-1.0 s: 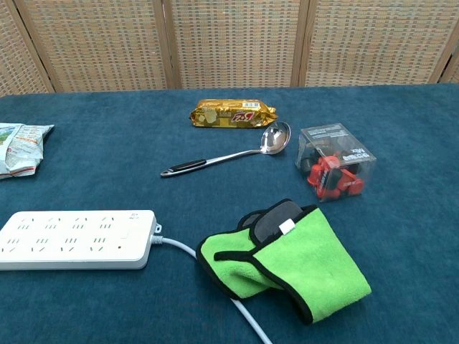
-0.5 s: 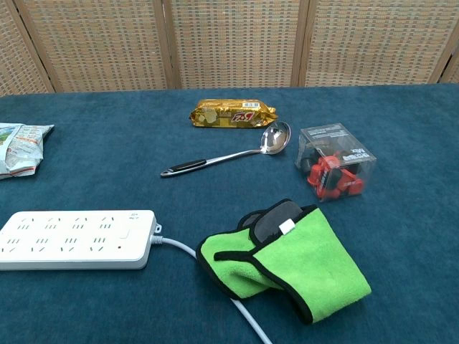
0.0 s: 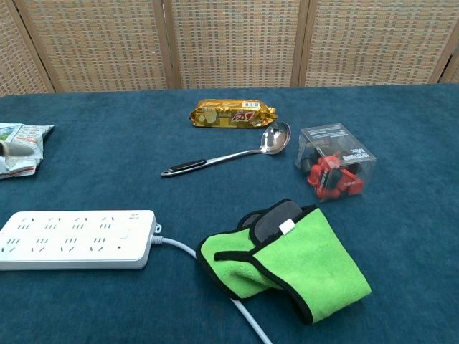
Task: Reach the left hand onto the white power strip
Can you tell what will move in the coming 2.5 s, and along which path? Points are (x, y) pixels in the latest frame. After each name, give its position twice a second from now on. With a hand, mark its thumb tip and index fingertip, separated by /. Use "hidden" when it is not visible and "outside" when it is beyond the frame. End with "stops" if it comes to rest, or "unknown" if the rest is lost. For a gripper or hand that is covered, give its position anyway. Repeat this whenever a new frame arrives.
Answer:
left robot hand: (0, 188)/(34, 151) (39, 232)/(98, 203) (66, 245)/(117, 226) (77, 248)/(124, 234) stops

